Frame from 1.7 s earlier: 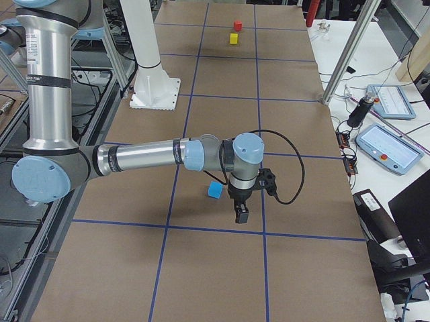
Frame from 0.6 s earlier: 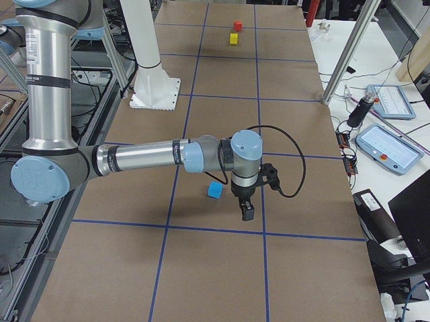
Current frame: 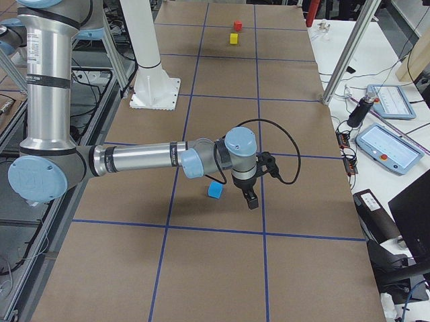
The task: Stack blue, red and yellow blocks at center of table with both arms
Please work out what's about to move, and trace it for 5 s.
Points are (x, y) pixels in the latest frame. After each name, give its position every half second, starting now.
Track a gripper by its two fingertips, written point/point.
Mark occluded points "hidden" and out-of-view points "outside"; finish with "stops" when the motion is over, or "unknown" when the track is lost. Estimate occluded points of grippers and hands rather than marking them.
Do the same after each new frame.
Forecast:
blue block: (215, 190) (215, 190) (215, 190) (215, 190) (215, 190) (220, 180) (231, 162) (241, 144) (247, 124) (248, 102) (246, 96)
robot's right gripper: (242, 186)/(252, 206) (236, 184)/(241, 204) (229, 180)/(230, 198) (223, 178)/(224, 195) (219, 182)/(220, 199) (216, 183)/(217, 198) (219, 179)/(220, 188) (238, 151)/(240, 159) (247, 114)/(248, 121) (247, 95)/(247, 101) (242, 91)/(241, 96)

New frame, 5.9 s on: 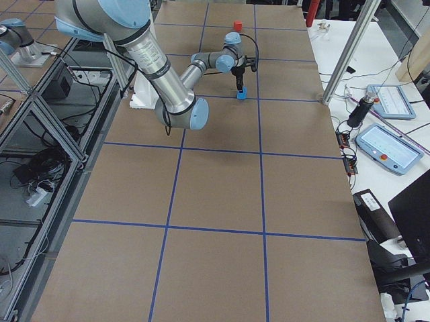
robot's left gripper: outside outside outside outside (245, 2)/(245, 7) (241, 9)/(241, 14) (240, 16)/(240, 23) (238, 20)/(238, 26) (237, 23)/(237, 29) (235, 26)/(236, 31) (238, 29)/(238, 32)
robot's right gripper: (241, 87)/(241, 93) (249, 84)/(249, 95) (263, 84)/(265, 95) (272, 103)/(279, 116) (271, 131)/(281, 146) (262, 163)/(273, 181) (258, 170)/(270, 189) (257, 172)/(269, 190) (252, 179)/(263, 198) (252, 180)/(263, 200) (251, 182)/(262, 201)

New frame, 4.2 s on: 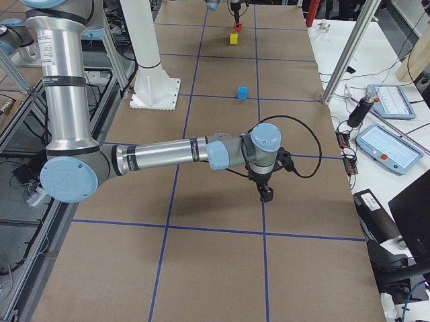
red block: (238, 26) (239, 26) (244, 27) (251, 29) (259, 38) (267, 48) (255, 65) (243, 83) stops
robot's left gripper: (236, 24)/(237, 30) (236, 28)/(236, 32) (240, 30)/(240, 33) (250, 31)/(250, 35) (263, 33)/(262, 37) (264, 49)/(264, 53) (253, 69)/(253, 74) (240, 83)/(239, 89) (240, 85)/(238, 90) (241, 84)/(239, 90) (243, 83)/(242, 89)
robot's right gripper: (252, 180)/(263, 199) (252, 181)/(263, 200) (250, 183)/(260, 203) (246, 189)/(255, 209) (241, 198)/(250, 219) (229, 215)/(235, 238) (223, 220)/(227, 244) stops

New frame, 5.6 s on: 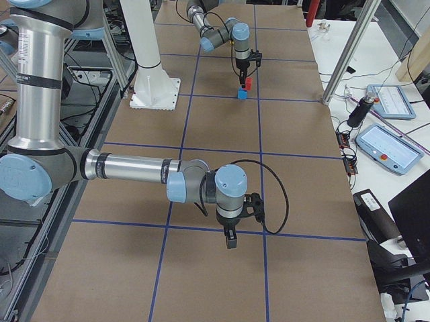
robot's left gripper: (244, 83)/(243, 89) (243, 84)/(242, 90) (243, 84)/(241, 90) (242, 84)/(241, 91) (244, 79)/(241, 87) (246, 50)/(243, 58) (249, 24)/(244, 32) (247, 25)/(242, 32) (245, 30)/(240, 35) (241, 31)/(237, 36) (237, 36)/(235, 41)

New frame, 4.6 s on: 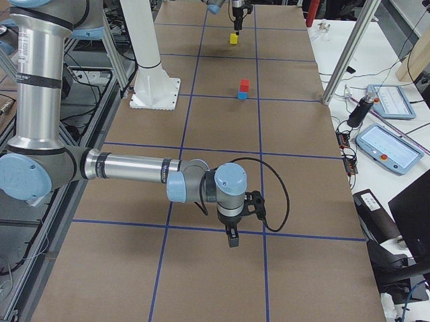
yellow block: (234, 39) (234, 39) (233, 39) (233, 39) (241, 44) (244, 53) (243, 65) (241, 74) (241, 76) stops
robot's left gripper: (240, 32)/(237, 37) (237, 37)/(235, 42) (236, 41)/(234, 45) (237, 41)/(235, 44) (246, 47)/(245, 50) (247, 55)/(246, 60) (245, 69)/(245, 73) (243, 76)/(244, 81) (243, 77)/(244, 82) (245, 78)/(246, 83) (247, 78)/(247, 83)

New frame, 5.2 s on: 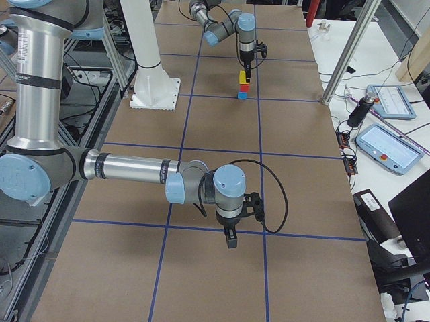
robot's left gripper: (247, 78)/(247, 83) (248, 78)/(248, 83) (249, 79)/(250, 84) (249, 79)/(249, 85) (248, 78)/(249, 84) (249, 73)/(249, 81) (251, 57)/(250, 65) (247, 29)/(243, 36) (242, 6)/(239, 14) outside/(236, 1) outside

